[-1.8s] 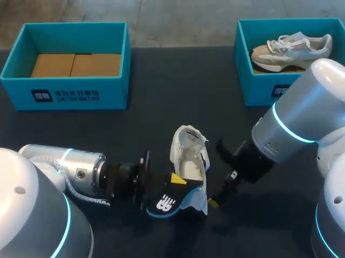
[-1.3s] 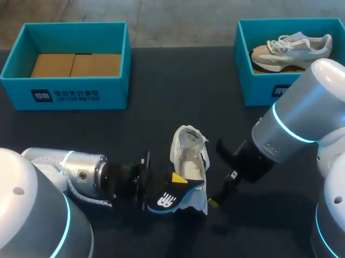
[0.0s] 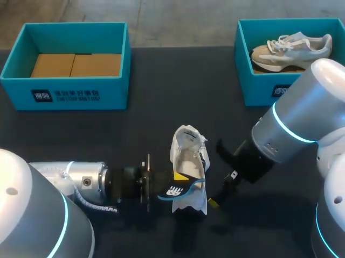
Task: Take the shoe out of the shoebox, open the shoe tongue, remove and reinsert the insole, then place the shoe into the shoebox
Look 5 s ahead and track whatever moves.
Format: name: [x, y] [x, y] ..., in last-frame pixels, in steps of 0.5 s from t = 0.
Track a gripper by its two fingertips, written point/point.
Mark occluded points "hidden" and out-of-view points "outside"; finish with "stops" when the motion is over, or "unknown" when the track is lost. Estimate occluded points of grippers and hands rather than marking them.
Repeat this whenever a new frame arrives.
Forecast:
black insole with blue edge: [182, 187] [182, 188] [183, 189] [183, 189] [183, 189] [182, 188] [185, 188] [187, 186] [189, 181] [191, 181] [191, 187]
robot's left gripper: [188, 181]/[188, 183] [188, 181]/[188, 183] [188, 180]/[188, 182] [189, 180]/[189, 182] [191, 179]/[190, 181] [188, 178]/[188, 180] [189, 178]/[188, 180] [190, 177]/[190, 179] [191, 173]/[191, 175] [192, 174]/[192, 176] [191, 172]/[190, 181]

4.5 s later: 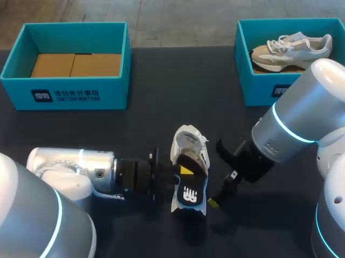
black insole with blue edge: [191, 181] [191, 187] [191, 191] [192, 188] [193, 184] [193, 180] [191, 177] [189, 175] [190, 177] [192, 176] [191, 174]
robot's left gripper: [192, 174]/[192, 176] [191, 172]/[190, 181] [192, 173]/[191, 184] [193, 174]/[192, 184] [195, 176]/[194, 182] [196, 180]/[195, 183] [194, 179]/[193, 181] [191, 177]/[190, 179] [194, 174]/[193, 180] [198, 172]/[196, 182] [199, 180]/[199, 182]

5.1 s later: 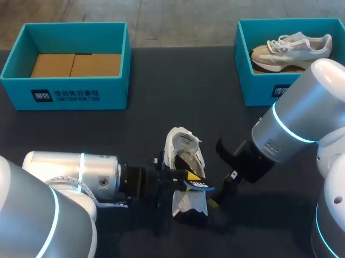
robot's left gripper: [199, 180]/[199, 182] [194, 178]/[194, 180] [192, 175]/[191, 177] [193, 170]/[192, 180] [190, 176]/[189, 183] [189, 181]/[189, 182] [187, 178]/[187, 180] [192, 174]/[189, 184] [193, 178]/[192, 183] [192, 179]/[191, 181] [191, 178]/[190, 179]

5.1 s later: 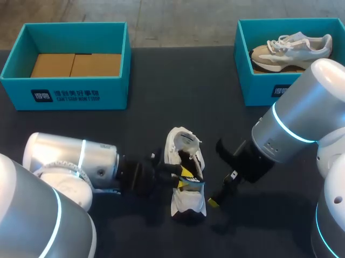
robot's left gripper: [192, 176]/[191, 181] [194, 178]/[193, 182] [191, 180]/[190, 181] [194, 174]/[192, 185] [190, 181]/[189, 183] [191, 180]/[191, 182] [189, 172]/[185, 186] [177, 167]/[172, 180] [171, 162]/[168, 165] [169, 167]/[168, 168] [173, 168]/[173, 168]
robot's right gripper: [212, 204]/[226, 185] [212, 204]/[226, 185] [212, 204]/[226, 185] [212, 204]/[226, 185] [212, 204]/[226, 185] [212, 204]/[226, 185] [212, 204]/[226, 185] [212, 204]/[226, 185] [213, 204]/[227, 185] [233, 194]/[244, 174] [259, 190]/[268, 170]

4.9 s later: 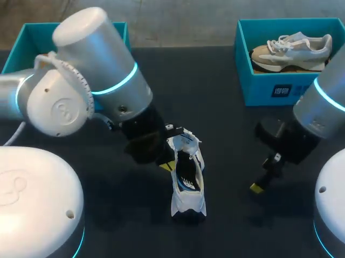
robot's left gripper: [172, 168]/[172, 168] [175, 167]/[174, 167] [180, 176]/[179, 176] [181, 180]/[181, 180] [180, 182]/[180, 182] [180, 186]/[179, 186] [181, 193]/[181, 192] [188, 188]/[188, 187] [182, 191]/[182, 191] [186, 199]/[185, 199] [190, 192]/[190, 192]
robot's right gripper: [255, 190]/[265, 170] [265, 190]/[274, 170] [268, 191]/[277, 170] [275, 190]/[283, 169] stops

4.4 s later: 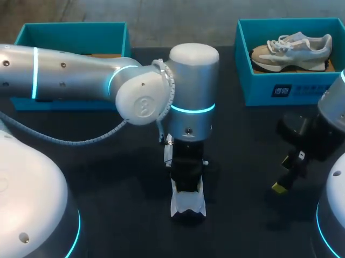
robot's left gripper: [185, 198]/[184, 198] [192, 194]/[191, 194] [184, 194]/[184, 194] [191, 191]/[191, 191] [189, 175]/[188, 175] [188, 175]/[183, 176] [196, 171]/[179, 173] [202, 168]/[172, 171] [199, 161]/[170, 165] [201, 155]/[171, 158] [196, 144]/[166, 148]

